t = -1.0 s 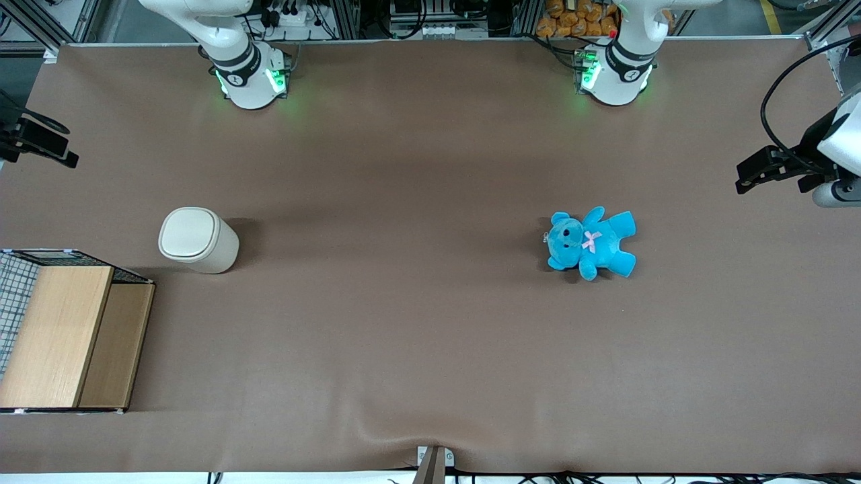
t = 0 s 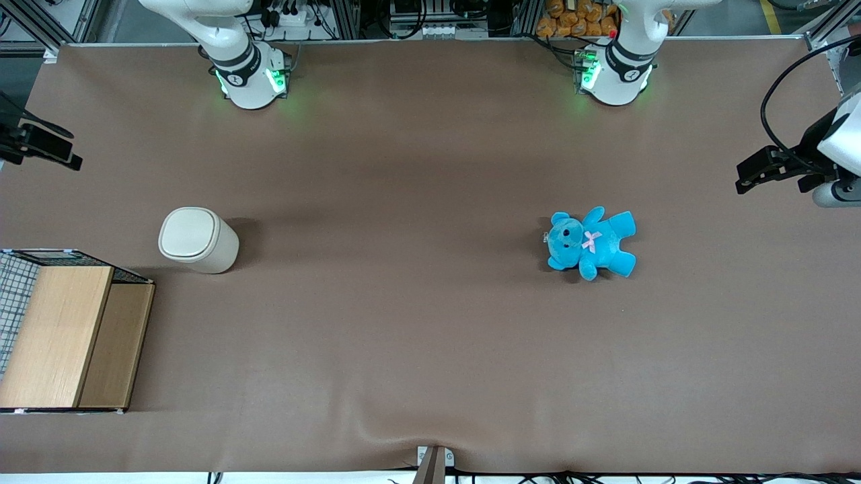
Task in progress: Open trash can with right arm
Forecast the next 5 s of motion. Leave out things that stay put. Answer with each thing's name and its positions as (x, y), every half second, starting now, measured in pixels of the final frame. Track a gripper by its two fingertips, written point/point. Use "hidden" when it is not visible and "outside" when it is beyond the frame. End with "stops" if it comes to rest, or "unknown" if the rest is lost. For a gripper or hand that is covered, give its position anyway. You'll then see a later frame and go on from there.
left gripper: (79, 168)/(82, 160) (118, 190)/(119, 184) (137, 208)/(138, 200) (157, 225)/(157, 217) (173, 238)/(173, 230) (174, 239)/(174, 231) (176, 239)/(176, 231) (153, 237)/(154, 229) (118, 235)/(119, 229) (83, 187)/(86, 179) (77, 174)/(80, 166)

